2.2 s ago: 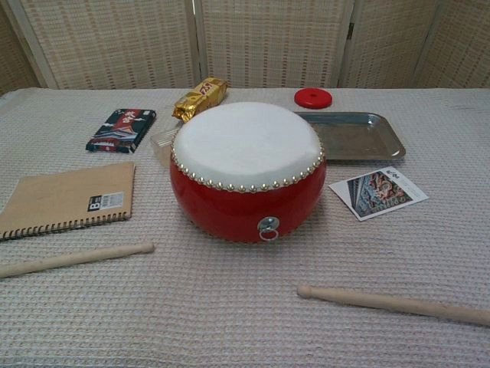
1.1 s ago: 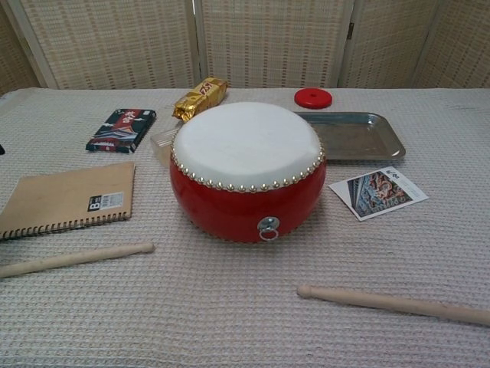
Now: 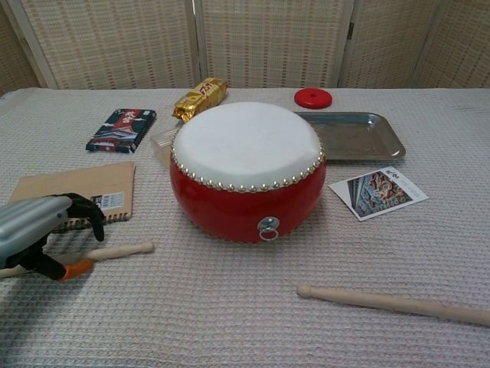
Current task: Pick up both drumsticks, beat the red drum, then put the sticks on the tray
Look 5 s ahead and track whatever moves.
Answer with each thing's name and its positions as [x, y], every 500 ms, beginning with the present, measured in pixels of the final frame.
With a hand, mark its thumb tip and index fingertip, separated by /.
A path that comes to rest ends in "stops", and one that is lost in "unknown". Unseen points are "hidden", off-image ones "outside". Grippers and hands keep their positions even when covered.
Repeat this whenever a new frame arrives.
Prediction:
wooden drumstick: [70, 259] [71, 259] [69, 239] [54, 195] [25, 166] [9, 182] [6, 193] [4, 199] [4, 201] [2, 207] [0, 211]
left robot hand: [90, 264]/[100, 238] [95, 263]/[102, 245] [90, 238]/[98, 220] [61, 181]/[70, 166] [21, 131]/[33, 121] [15, 137]/[28, 128] [26, 157]/[30, 153] [36, 170]/[39, 165] [43, 177]/[40, 166] [47, 184]/[21, 181] [53, 206]/[13, 206]

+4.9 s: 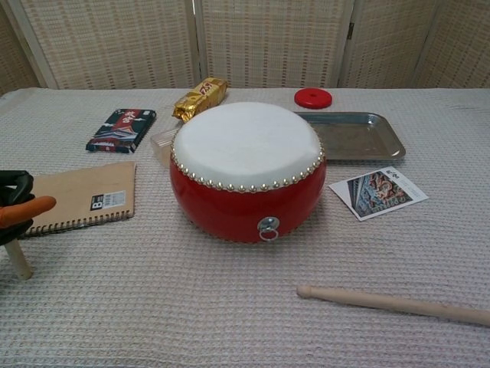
wooden drumstick: [0, 211] [0, 214] [1, 204] [0, 182] [0, 149] [0, 146] [0, 159] stops
wooden drumstick: [403, 305] [403, 305] [403, 305] [403, 305] [403, 305] [403, 305] [403, 305] [401, 286] [390, 221] [407, 158] [414, 156]
left robot hand: [53, 202]/[13, 201] [53, 225]/[15, 226] [46, 229]/[8, 243] [26, 202]/[3, 210] [2, 167]/[0, 163] outside outside outside outside outside outside
right robot hand: outside outside outside outside outside [408, 300]/[383, 267] [378, 311]/[357, 285] [369, 295]/[354, 276] [384, 216]/[375, 195] [420, 144]/[404, 127] [425, 139]/[395, 125]

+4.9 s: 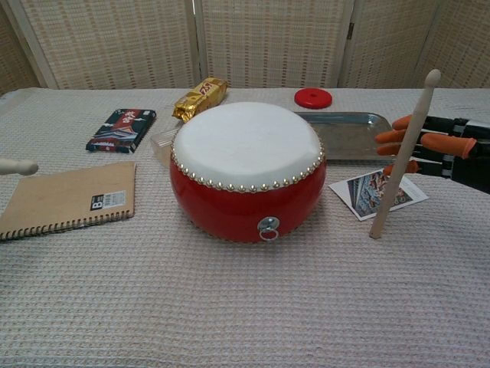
wooden drumstick: [0, 162] [0, 163] [0, 167] [0, 171] [0, 173] [0, 173] [0, 123] [40, 93] [101, 92] [122, 105] [127, 121]
wooden drumstick: [406, 153] [431, 164] [433, 169] [418, 173] [379, 173] [391, 170] [417, 104] [381, 64] [352, 86] [350, 99] [324, 69]
left robot hand: outside outside outside outside outside outside [0, 137]/[0, 138] [54, 106]/[28, 106] [100, 104]/[77, 103] [115, 115]/[93, 113] [122, 133]/[100, 130]
right robot hand: [423, 140]/[395, 125] [425, 149]/[405, 141] [404, 182]/[414, 178] [373, 210]/[403, 200] [348, 221]/[397, 204] [358, 199]/[409, 193] [400, 148]/[452, 123] [380, 101]/[413, 74] [358, 115]/[377, 92] [359, 127]/[378, 104] [336, 99]/[358, 72]

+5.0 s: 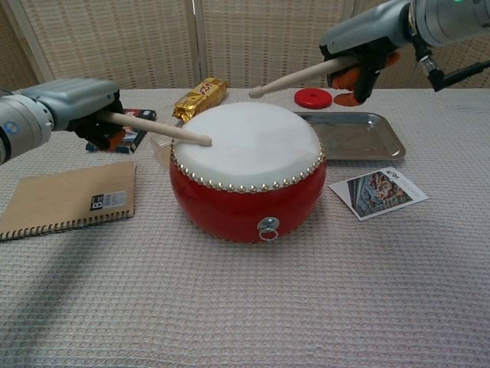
wooden drumstick: [127, 121] [129, 116] [131, 113] [127, 92] [125, 97] [135, 116] [125, 87] [123, 83] [136, 113] [132, 93] [139, 112]
wooden drumstick: [324, 69] [325, 82] [333, 86] [339, 103] [341, 93] [336, 75] [340, 95] [345, 101] [340, 75] [344, 95] [339, 81]
left robot hand: [122, 133]/[100, 130] [123, 126]/[101, 124] [126, 127]/[103, 123] [121, 102]/[98, 100] [120, 107]/[97, 105] [127, 126]/[105, 123] [117, 97]/[95, 95] [116, 93]/[94, 91] [128, 124]/[107, 122] [123, 102]/[102, 100] [129, 119]/[109, 117]
right robot hand: [336, 99]/[358, 72] [332, 107]/[353, 82] [336, 111]/[356, 87] [339, 129]/[356, 108] [341, 118]/[359, 96] [339, 99]/[359, 77] [341, 119]/[357, 98] [344, 128]/[361, 108] [339, 100]/[362, 77] [341, 119]/[359, 100] [338, 105]/[359, 84]

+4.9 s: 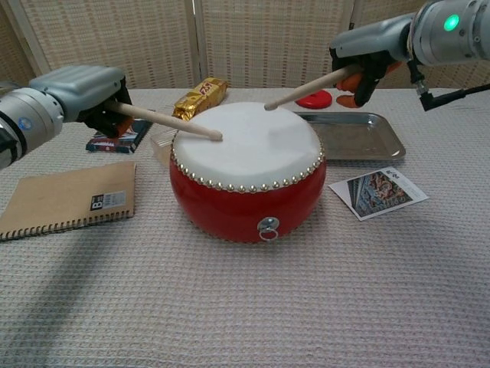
wooden drumstick: [139, 113] [135, 105] [121, 87] [91, 70] [76, 70] [66, 68] [65, 67] [70, 63] [106, 66] [148, 68] [183, 65]
wooden drumstick: [339, 75] [339, 96] [349, 88] [365, 72] [358, 90] [350, 110] [349, 136] [350, 141] stops
left robot hand: [130, 120]/[109, 118] [124, 113]/[104, 111] [113, 96]/[91, 95] [85, 80]/[62, 80] [71, 79]/[48, 79] [62, 79]/[39, 78] [61, 78]/[38, 77] [67, 74]/[44, 74] [98, 78]/[76, 77] [133, 79]/[113, 77] [161, 76]/[144, 74]
right robot hand: [338, 100]/[361, 78] [337, 120]/[355, 101] [349, 111]/[367, 91] [361, 96]/[382, 77] [356, 113]/[370, 97] [353, 127]/[358, 115] [355, 139]/[353, 121] [349, 138]/[342, 114] [326, 103]/[307, 79] [302, 94]/[281, 70] [271, 101]/[257, 79]

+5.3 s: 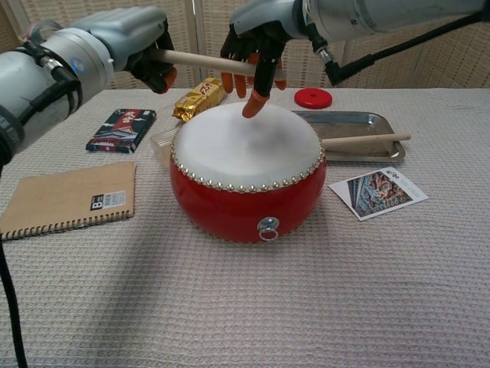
wooden drumstick: [199, 61] [203, 66] [206, 66] [208, 61] [208, 52] [211, 49] [219, 50] [230, 54] [254, 47] [316, 53] [373, 60]
left robot hand: [174, 72]/[157, 70] [177, 76]/[161, 74] [179, 78]/[164, 75] [181, 77]/[167, 74] [180, 74]/[167, 72] [182, 78]/[170, 74] [182, 83]/[190, 47] [180, 87]/[194, 20] [165, 86]/[181, 13] [138, 88]/[152, 15] [114, 90]/[126, 18]
right robot hand: [247, 114]/[241, 95] [227, 109]/[225, 84] [217, 106]/[222, 80] [214, 104]/[225, 78] [215, 94]/[227, 66] [218, 89]/[230, 61] [228, 93]/[240, 64] [239, 95]/[250, 67] [269, 88]/[279, 60] [328, 89]/[339, 63] [380, 92]/[392, 68]

